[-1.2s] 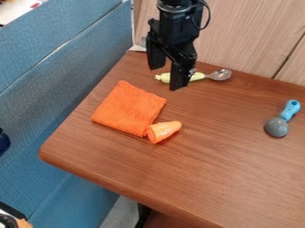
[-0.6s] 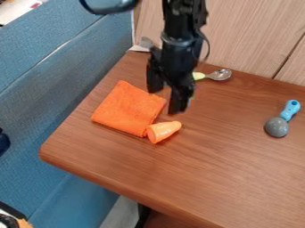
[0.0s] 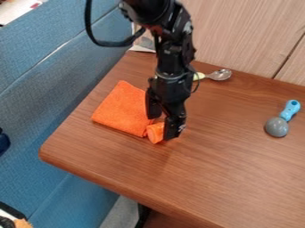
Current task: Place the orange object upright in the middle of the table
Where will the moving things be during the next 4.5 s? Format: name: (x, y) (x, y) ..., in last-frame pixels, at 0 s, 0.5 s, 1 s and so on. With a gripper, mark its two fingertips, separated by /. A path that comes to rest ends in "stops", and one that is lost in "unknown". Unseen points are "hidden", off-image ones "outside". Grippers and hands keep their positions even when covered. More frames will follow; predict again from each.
orange toy carrot: (163, 132) (163, 128) (171, 125) (181, 118) (198, 111) (212, 110) (215, 114) (216, 116) stops
black robot gripper: (154, 117)/(172, 138) (157, 120)/(170, 136) (167, 118)/(178, 132) (177, 111)/(188, 124) (195, 104)/(205, 116) (211, 101)/(217, 115) (215, 105)/(220, 119) (215, 108)/(219, 123) (213, 110)/(217, 129) (213, 106)/(215, 124)

